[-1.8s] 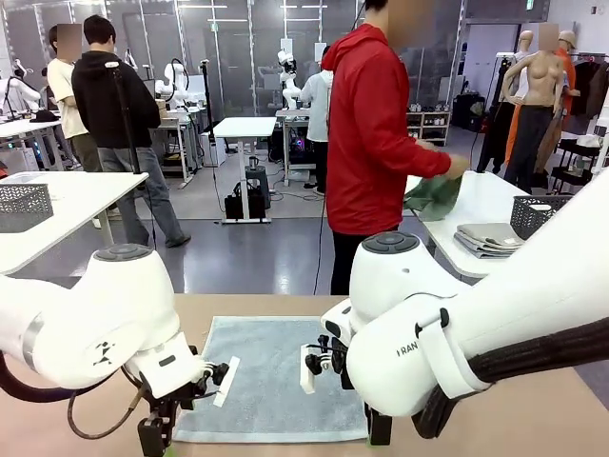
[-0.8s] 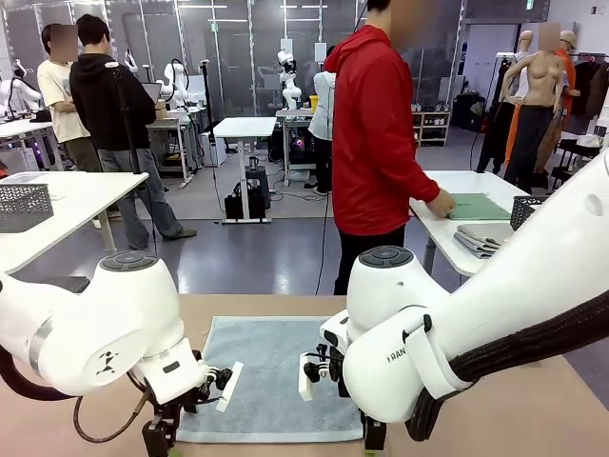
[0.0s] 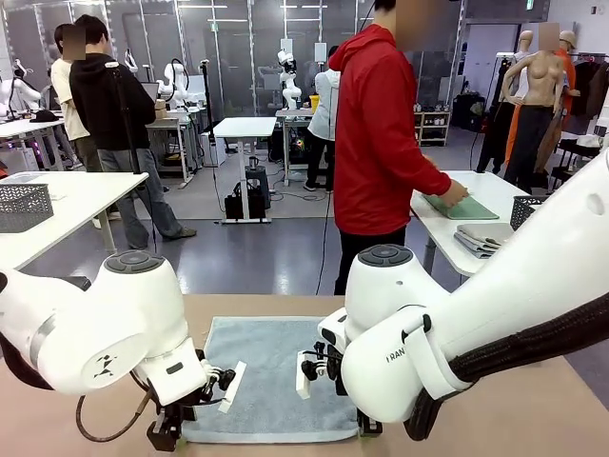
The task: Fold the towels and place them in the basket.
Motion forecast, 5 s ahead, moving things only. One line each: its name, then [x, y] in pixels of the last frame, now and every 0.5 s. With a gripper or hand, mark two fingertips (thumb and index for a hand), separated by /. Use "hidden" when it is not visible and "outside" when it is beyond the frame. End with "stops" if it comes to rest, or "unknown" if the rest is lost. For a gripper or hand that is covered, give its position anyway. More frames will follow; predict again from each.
light blue towel: [274, 380] [275, 383] [275, 383] [277, 374] [279, 363] [278, 360] [277, 354] [278, 349] [277, 344] stops
green towel: [461, 206] [462, 205] [464, 205] [463, 204] [461, 203] [458, 194] [460, 184] hidden hidden hidden [433, 178]
hand on the left: [464, 190]/[469, 195] [486, 193]/[489, 200] [485, 204]/[496, 210] [464, 200]/[470, 208] [437, 192]/[435, 203] [441, 200]/[437, 210] outside outside outside outside outside
hand on the right: [433, 162]/[437, 169] [456, 163]/[460, 170] outside outside [445, 189]/[453, 191] [451, 174]/[458, 179] [463, 161]/[470, 165] outside outside outside [438, 166]/[445, 169]
robot's left gripper: [184, 440]/[189, 430] [187, 433]/[188, 430] [187, 433]/[188, 431] [190, 423]/[191, 422] [202, 373]/[203, 371] [202, 369]/[203, 368] [201, 351]/[201, 350] [208, 329]/[208, 328] [211, 314]/[211, 313] [215, 313]/[215, 312] [215, 318]/[216, 317]
robot's right gripper: [363, 433]/[363, 435] [361, 432]/[361, 434] [361, 431]/[361, 434] [358, 422]/[358, 425] [343, 369]/[343, 371] [343, 363]/[343, 365] [344, 346]/[344, 348] [351, 322]/[351, 324] [346, 314]/[346, 316] stops

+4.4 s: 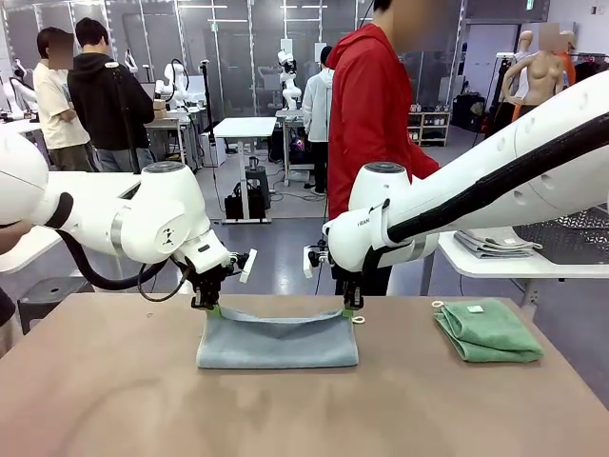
green towel: hidden [433, 178] [429, 180] hidden [502, 228] [501, 229] [497, 229] [495, 229] [495, 229] [495, 229] hidden
dark gray plastic basket: [565, 229] [565, 229] [565, 229] [565, 229] [565, 229] [565, 229] [565, 229] [565, 229] [565, 229] [564, 228] [538, 217]
hand on the left: outside outside outside outside [514, 226]/[519, 235] [506, 230]/[513, 239] [476, 237]/[481, 247] outside outside outside outside
hand on the right: outside [438, 166]/[445, 169] [431, 169]/[438, 172] outside [481, 207]/[488, 212] outside outside outside outside [509, 201]/[513, 210] [490, 191]/[495, 199]
robot's left gripper: [215, 313]/[216, 312] [214, 316]/[215, 315] [216, 325]/[218, 318] [212, 321]/[220, 301] [200, 293]/[212, 269] [180, 296]/[195, 267] [169, 304]/[188, 273] [153, 266]/[165, 234] [128, 261]/[137, 232] [124, 266]/[137, 240] [124, 265]/[137, 240]
robot's right gripper: [348, 312]/[348, 314] [347, 313]/[347, 315] [346, 313]/[346, 318] [344, 294]/[343, 312] [343, 261]/[339, 285] [366, 265]/[351, 291] [404, 286]/[363, 297] [386, 314]/[340, 311] stops

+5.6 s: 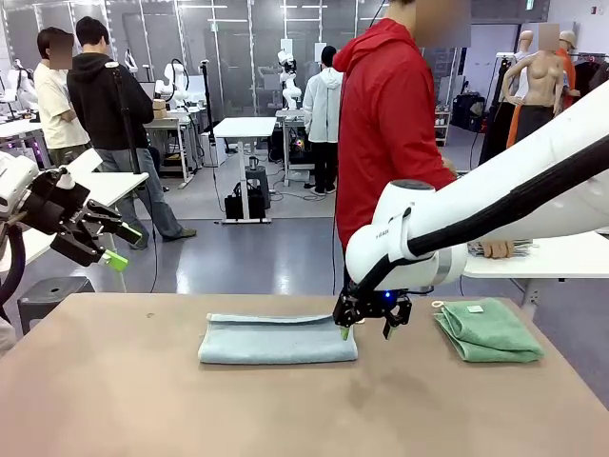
light blue towel: [278, 339] [278, 339] [278, 339] [278, 339] [278, 339] [279, 339] [285, 338] [291, 338] [297, 337] [302, 337] [295, 338]
dark gray plastic basket: [487, 197] [473, 192] [473, 192] [473, 192] [473, 192] [473, 192] hidden hidden hidden hidden hidden
hand on the left: [511, 247]/[505, 257] outside outside outside [514, 125]/[519, 131] outside outside outside outside [393, 259]/[383, 267] outside
robot's right gripper: [385, 338]/[345, 337] [375, 337]/[337, 336] [368, 337]/[331, 333] [361, 338]/[333, 336] [357, 339]/[336, 337] [349, 338]/[344, 337] [347, 337]/[346, 337] [376, 331]/[374, 331] [377, 312]/[376, 313] [318, 320]/[317, 320] [286, 323]/[285, 323]

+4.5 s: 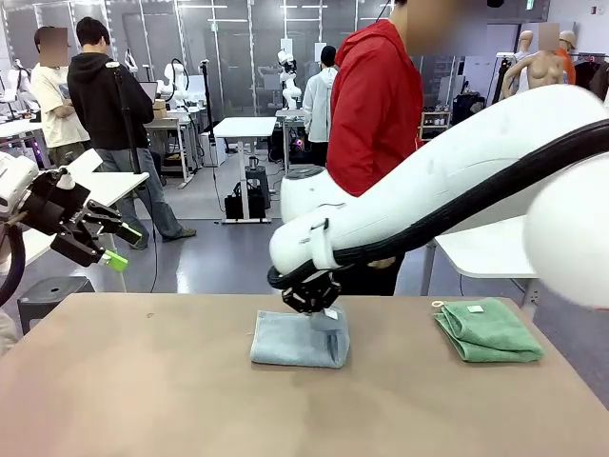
light blue towel: [302, 337] [295, 338] [289, 338] [284, 337] stops
hand on the left: [393, 259]/[383, 267] outside outside outside outside outside [235, 263]/[232, 271] [256, 264]/[253, 273] [280, 266]/[276, 274] [293, 268]/[289, 276] [293, 270]/[289, 278]
hand on the right: outside outside outside outside outside outside [362, 257]/[363, 265] [374, 267]/[373, 275] [391, 275]/[390, 283] [399, 281]/[398, 288] [396, 284]/[394, 291]
robot's right gripper: [318, 320]/[317, 320] [286, 323]/[285, 323] [271, 323]/[270, 324] [271, 318]/[269, 318] [275, 317]/[257, 318] [284, 310]/[257, 309] [332, 303]/[298, 295] [347, 306]/[313, 296] stops

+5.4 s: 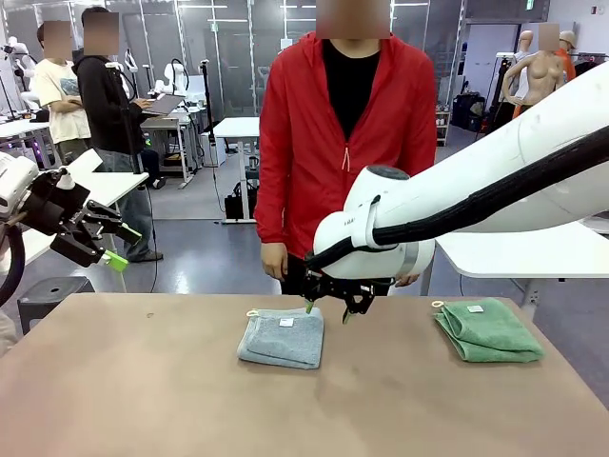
light blue towel: [283, 339] [283, 339] [283, 339] [283, 339] [282, 339] [282, 339] [283, 338] [303, 330] [378, 306] [433, 289] [446, 286]
hand on the left: [286, 273]/[283, 281] [267, 273]/[264, 281] stops
hand on the right: [399, 280]/[396, 287] outside outside outside outside outside outside outside [381, 274]/[381, 282] [376, 274]/[377, 282] [375, 274]/[376, 282]
robot's right gripper: [344, 322]/[311, 312] [337, 341]/[306, 329] [334, 341]/[303, 329] [327, 343]/[301, 332] [316, 341]/[309, 338] [312, 339]/[310, 338] [312, 339]/[310, 338] [322, 315]/[320, 314] [383, 270]/[381, 269] [436, 255]/[434, 255] [445, 251]/[443, 251]

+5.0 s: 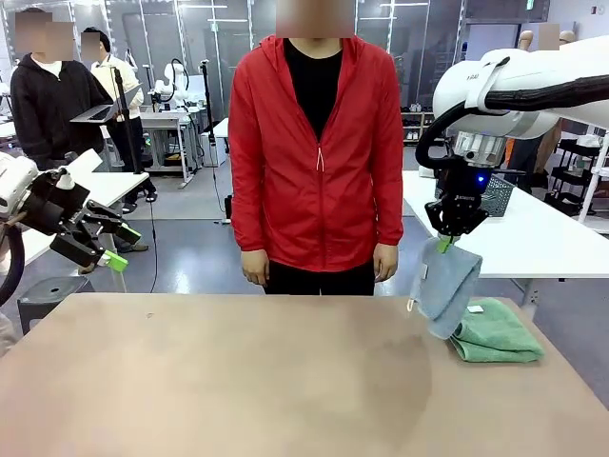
light blue towel: [446, 286] [442, 284] [450, 280] [463, 279] [471, 283] [481, 293] [495, 308] [499, 313] stops
hand on the left: [267, 278]/[264, 285] [268, 277]/[264, 284] [268, 276]/[264, 284] [269, 277]/[265, 284] [268, 278]/[264, 285] [268, 278]/[264, 285] [268, 279]/[264, 286] [271, 279]/[267, 287] [274, 277]/[270, 284] [277, 276]/[274, 284] [280, 276]/[276, 284]
robot's right gripper: [445, 251]/[443, 251] [441, 253]/[439, 253] [452, 248]/[450, 247] [468, 247]/[467, 246] [472, 255]/[470, 254] [501, 266]/[500, 265] [515, 287]/[514, 286] [513, 298]/[511, 294] [523, 299]/[514, 289] [532, 292]/[513, 283] [516, 208]/[491, 203]

